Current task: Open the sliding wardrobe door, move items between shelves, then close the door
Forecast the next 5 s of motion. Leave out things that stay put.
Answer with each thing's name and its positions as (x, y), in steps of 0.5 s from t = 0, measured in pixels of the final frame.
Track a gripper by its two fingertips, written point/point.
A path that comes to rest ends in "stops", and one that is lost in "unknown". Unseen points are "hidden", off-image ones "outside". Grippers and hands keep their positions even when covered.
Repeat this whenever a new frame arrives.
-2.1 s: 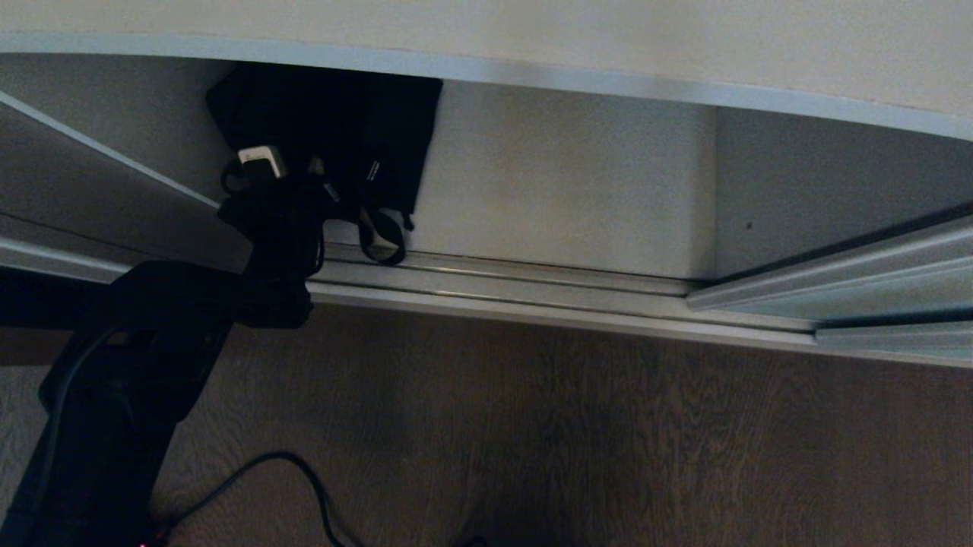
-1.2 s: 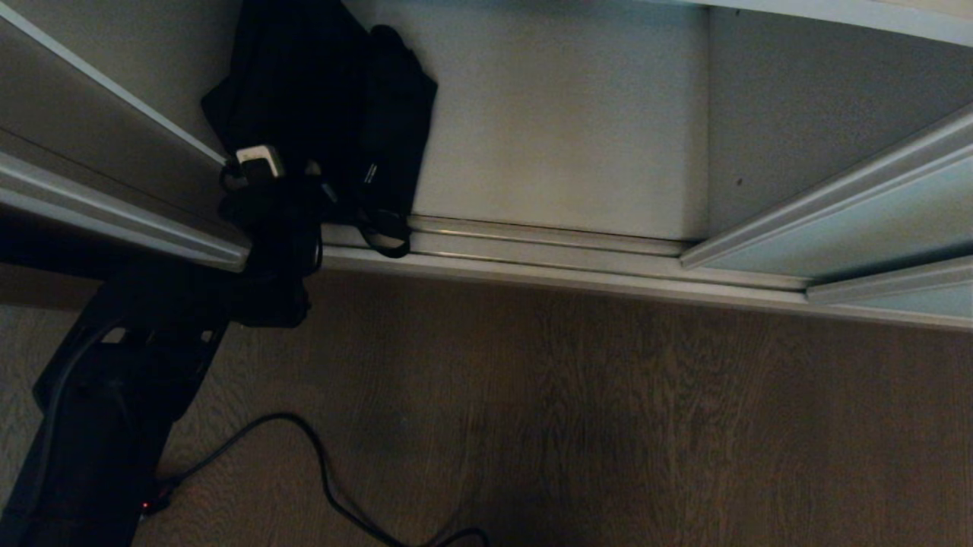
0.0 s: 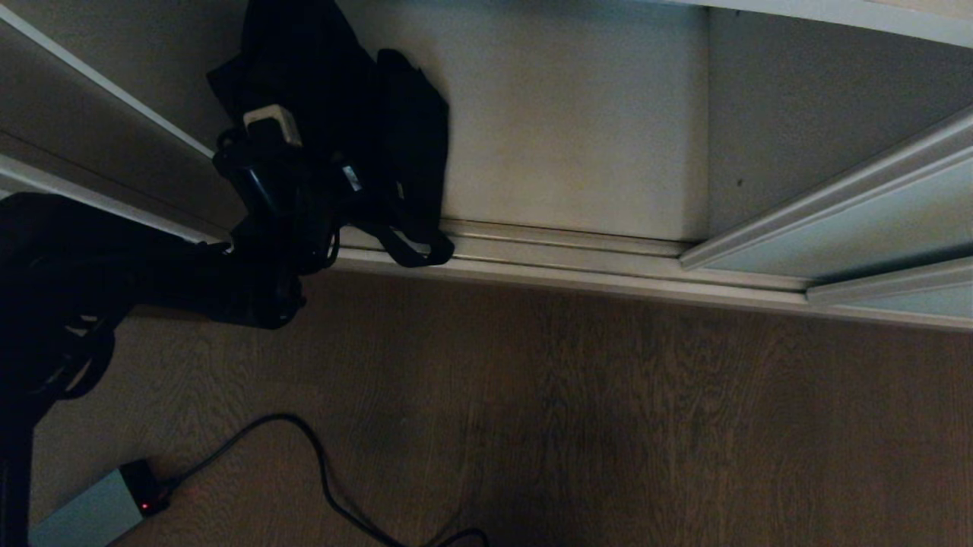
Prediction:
black shoulder bag: (338, 122) (343, 132) (336, 133) (326, 139) (303, 163) (258, 184) (207, 209) (157, 257) (112, 248) (94, 264) (80, 284)
robot gripper: (344, 156)/(356, 164) (346, 164)/(360, 171) (338, 155)/(353, 162) (323, 144)/(340, 154) (293, 152)/(310, 163) (232, 146)/(246, 164) (160, 169)/(173, 192) (91, 207)/(100, 236) outside outside outside

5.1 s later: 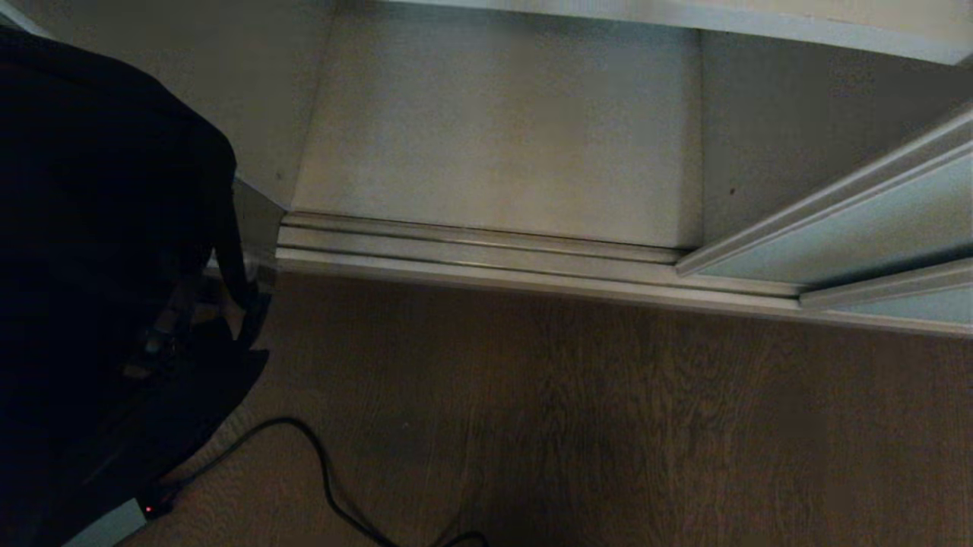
black shoulder bag: (76, 289) (76, 308) (72, 309) (68, 307) (68, 314) (67, 317) (73, 329) (83, 348) (84, 349) (86, 305) (100, 205)

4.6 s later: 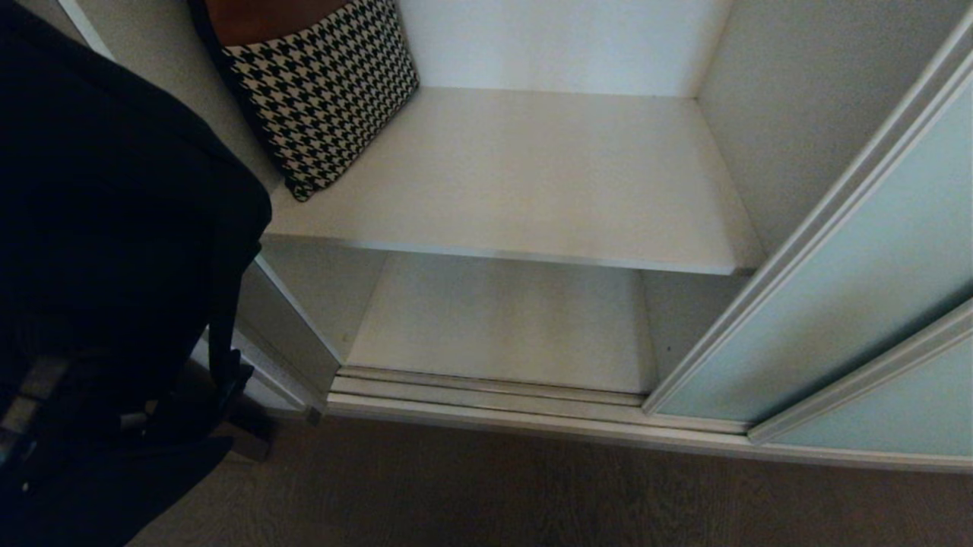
black shoulder bag: (87, 289) (104, 184) (153, 102) (244, 76) (305, 81) (327, 90) (338, 94) (344, 98) (403, 152) (438, 279) (434, 371)

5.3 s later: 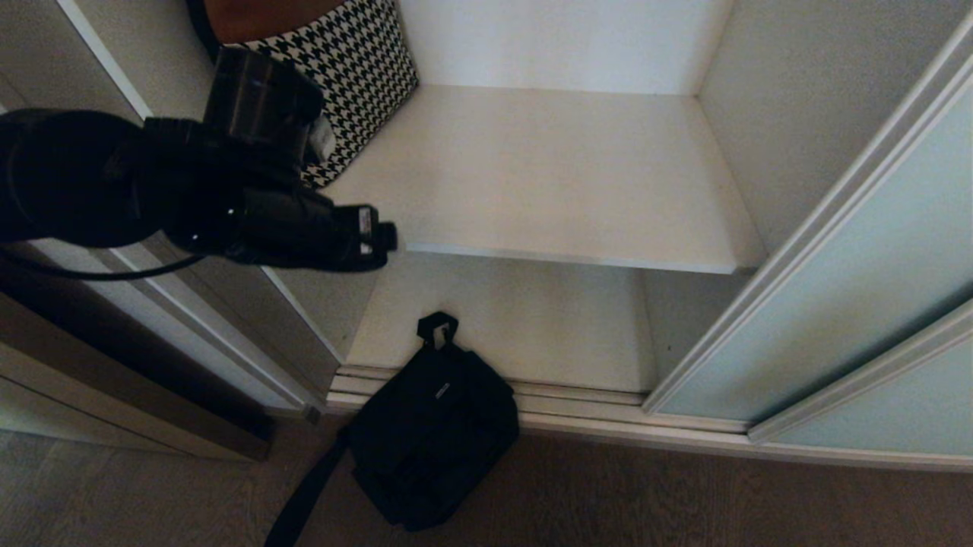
black shoulder bag: (432, 433) (432, 433) (432, 433) (432, 433) (432, 433) (432, 433) (432, 433) (432, 433) (430, 423) (428, 404) (427, 386)
robot gripper: (389, 226)/(392, 248) (384, 336)/(387, 354) (384, 427)/(386, 444) (412, 404)/(412, 422) (424, 408)/(422, 424) (430, 394)/(428, 415) (438, 394)/(438, 421) (446, 394)/(447, 428) (449, 396)/(451, 435) (447, 395)/(450, 435) (447, 384)/(448, 424)

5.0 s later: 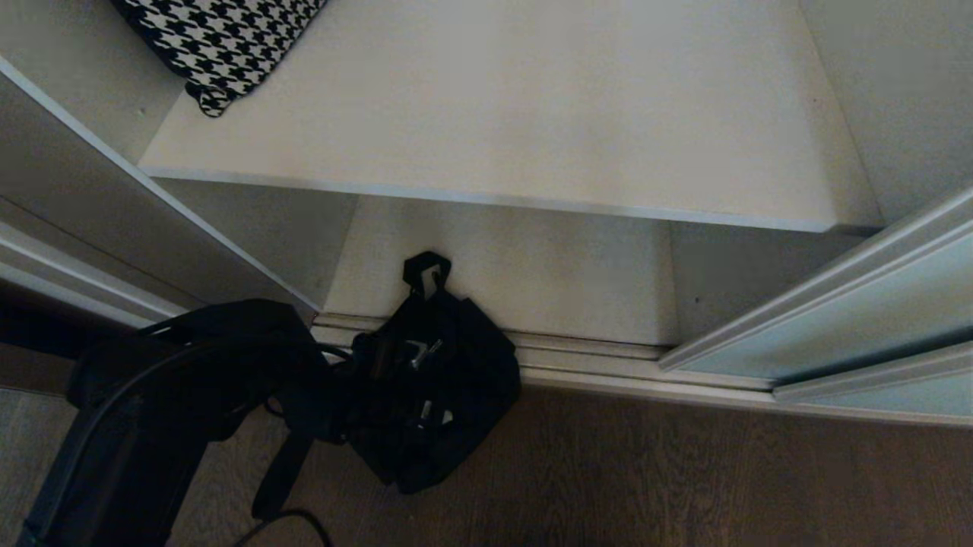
robot gripper: (447, 384)/(448, 424) (443, 355)/(443, 388) (444, 351)/(447, 389) (435, 342)/(443, 380) (420, 322)/(432, 356) (421, 325)/(430, 353) (425, 343)/(430, 353) (418, 338)/(425, 349) (420, 342)/(426, 353) (417, 340)/(422, 354) (399, 336)/(404, 352)

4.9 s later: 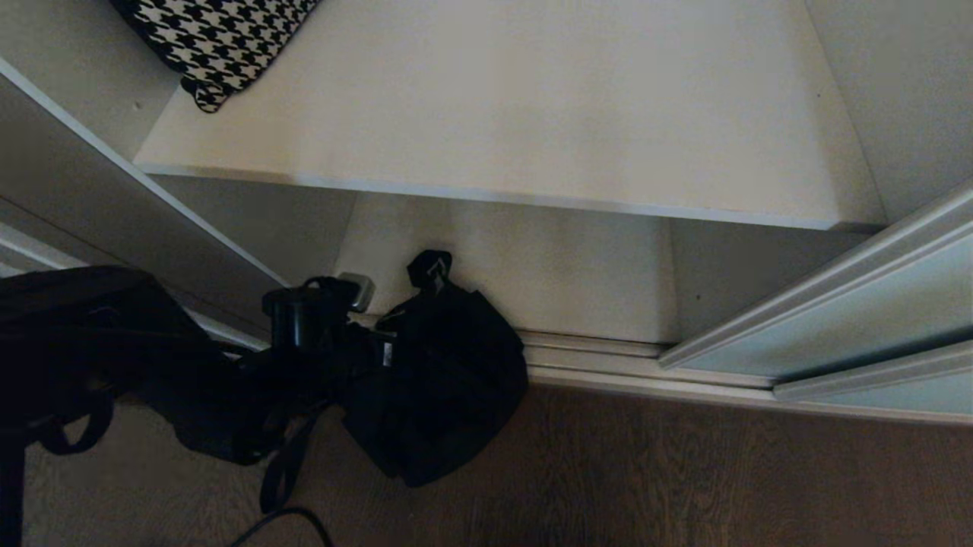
black shoulder bag: (430, 381) (420, 363) (407, 356) (350, 374) (314, 415) (293, 387) (278, 345) (262, 304) (256, 245) (306, 152) (414, 84)
robot gripper: (403, 337)/(407, 352) (374, 328)/(379, 346) (333, 322)/(339, 346) (252, 353)/(253, 376) (173, 404)/(176, 431) (134, 395)/(138, 424) outside outside outside outside outside

